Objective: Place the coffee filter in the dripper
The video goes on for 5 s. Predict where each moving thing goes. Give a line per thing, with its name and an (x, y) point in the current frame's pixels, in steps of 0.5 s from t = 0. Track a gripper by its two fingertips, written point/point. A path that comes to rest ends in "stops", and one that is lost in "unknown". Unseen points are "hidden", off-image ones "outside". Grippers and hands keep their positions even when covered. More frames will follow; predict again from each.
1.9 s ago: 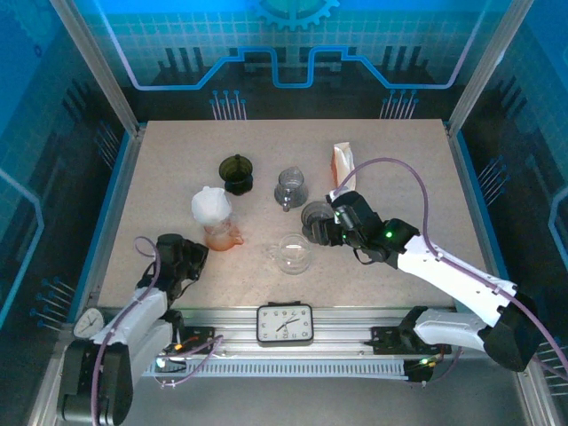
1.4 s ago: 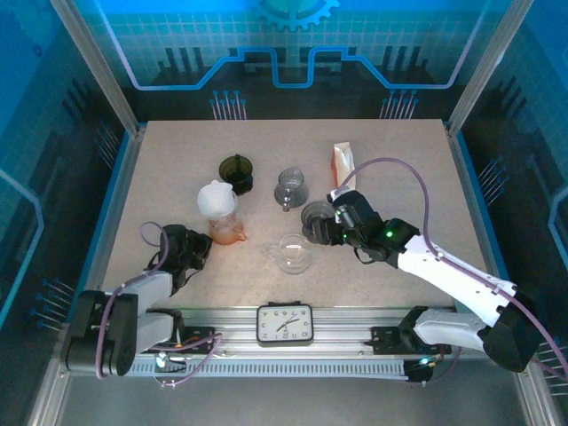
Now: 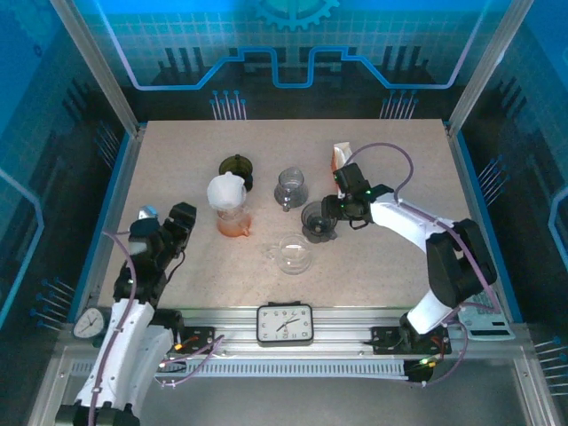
grey transparent dripper: (319, 222) (320, 216) (321, 219) (297, 233) (292, 237) stops
robot's left gripper: (187, 224)/(193, 207) (199, 196)/(213, 178) (211, 194)/(229, 181) (210, 201)/(229, 189) (210, 204)/(229, 192) (210, 205)/(229, 193) (211, 207)/(230, 195) (221, 207)/(239, 197) stops
robot's right gripper: (327, 210)/(344, 211) (329, 209)/(331, 209) (338, 210)/(340, 210) (307, 226)/(309, 226) (303, 228)/(305, 228) (305, 231)/(307, 230) (300, 230)/(318, 228) (315, 208)/(336, 206) (336, 180)/(348, 181) (333, 166)/(342, 166) (334, 163)/(340, 163)

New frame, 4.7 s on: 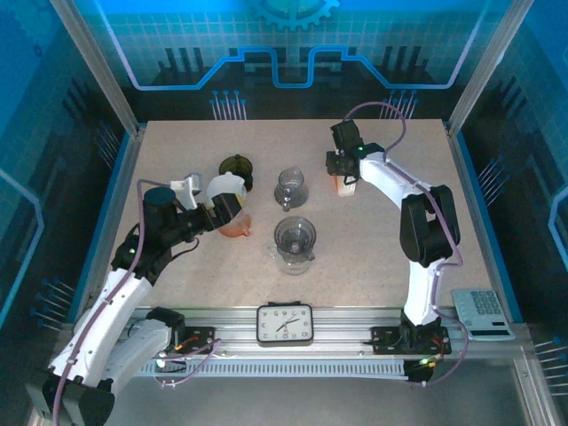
white paper coffee filter: (344, 166) (344, 166) (345, 168) (346, 175) (348, 183) (336, 201) (320, 222) (309, 229) (303, 228) (298, 230) (294, 232)
robot's left gripper: (225, 209)/(242, 200) (225, 209)/(242, 200) (225, 209)/(242, 200) (225, 210)/(243, 201) (225, 210)/(243, 201) (228, 212)/(245, 204) (230, 217)/(247, 210) (231, 220)/(248, 214) (232, 221)/(249, 216) stops
robot's right gripper: (334, 166)/(341, 166) (335, 165)/(340, 165) (338, 166)/(339, 166) (339, 168)/(340, 168) (342, 179)/(343, 179) (346, 193)/(346, 193) (326, 223)/(326, 223) (312, 227)/(313, 227) (296, 234)/(296, 233) (295, 244)/(296, 244) (292, 247)/(296, 242)

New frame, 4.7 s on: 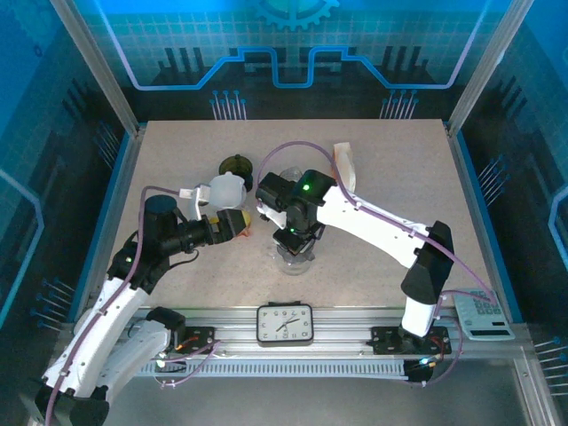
robot's left gripper: (233, 222)/(249, 217) (239, 223)/(253, 219) (256, 231)/(271, 229) (263, 231)/(277, 229) (270, 239)/(280, 238) (269, 240)/(281, 239) (275, 232)/(287, 231) (274, 239)/(282, 239) stops
robot's right gripper: (294, 247)/(295, 246) (289, 245)/(299, 236) (295, 238)/(311, 226) (305, 235)/(324, 224) (307, 233)/(326, 222) (304, 233)/(324, 221) (304, 233)/(325, 220) (306, 226)/(327, 214) (311, 221)/(318, 217) (309, 224)/(318, 219) (298, 231)/(317, 219)

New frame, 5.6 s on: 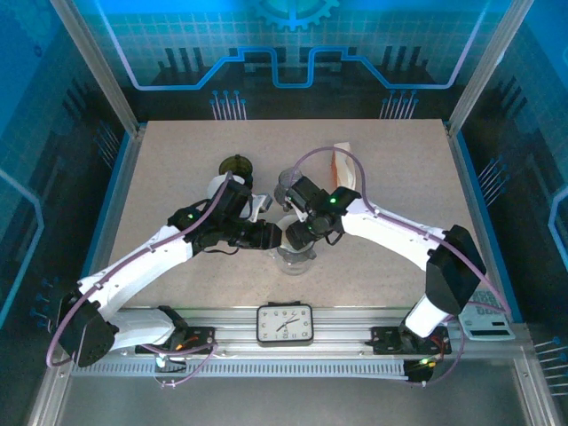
robot's left gripper: (273, 240)/(282, 241) (273, 237)/(284, 237) (276, 238)/(278, 238) (276, 238)/(279, 238) (275, 238)/(278, 238) (272, 239)/(279, 239) (271, 240)/(279, 239) (270, 239)/(279, 238) (266, 238)/(282, 237) (261, 232)/(280, 229) (240, 221)/(265, 221)
robot's right gripper: (296, 239)/(316, 228) (296, 240)/(316, 228) (297, 240)/(316, 229) (296, 241)/(315, 229) (296, 237)/(316, 225) (297, 238)/(317, 226) (296, 237)/(317, 225) (301, 215)/(325, 204) (314, 213)/(339, 204) (316, 206)/(340, 198) (303, 183)/(325, 180)

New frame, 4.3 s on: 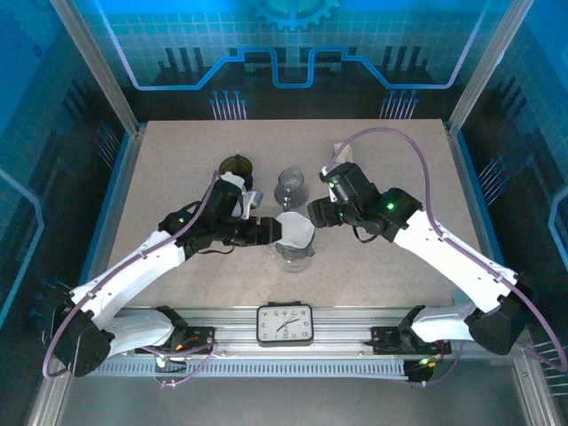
grey glass pitcher: (291, 188) (291, 188) (291, 188) (291, 188) (296, 191) (319, 204) (339, 222) (350, 237) stops
robot's left gripper: (265, 236)/(282, 234) (247, 220)/(271, 219) (236, 225)/(261, 225) (233, 222)/(258, 222) (233, 224)/(258, 223) (233, 226)/(257, 224) stops
robot's right gripper: (316, 210)/(340, 201) (301, 192)/(324, 186) (302, 171)/(322, 171) (295, 176)/(312, 177) (302, 179)/(306, 179) (322, 188)/(324, 188) (354, 215)/(355, 215) (364, 230)/(366, 230) (358, 228)/(374, 228) (338, 227)/(357, 225) (326, 276)/(342, 270)

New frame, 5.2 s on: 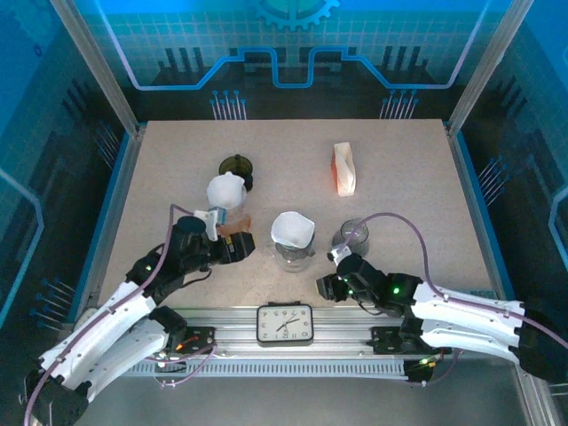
grey transparent dripper: (294, 237) (292, 235) (291, 233) (287, 228) (278, 216) (270, 206) stops
clear glass server: (292, 252) (291, 250) (289, 248) (287, 244) (278, 233) (270, 224) stops
white paper coffee filter: (293, 230) (291, 227) (289, 224) (286, 220) (276, 208) (269, 198) stops
robot's left gripper: (237, 243)/(255, 240) (238, 254)/(253, 251) (237, 253)/(252, 249) (236, 253)/(251, 250) (232, 254)/(247, 251) (230, 256)/(244, 252) (230, 234)/(245, 230) (212, 148)/(227, 140) (199, 158)/(214, 149) (218, 174)/(234, 169) (224, 177)/(232, 175)
robot's right gripper: (319, 281)/(331, 276) (304, 282)/(315, 277) (296, 272)/(307, 268) (292, 266)/(303, 263) (286, 249)/(296, 247) (281, 236)/(290, 236) (285, 243)/(297, 242) (287, 245)/(299, 243) stops

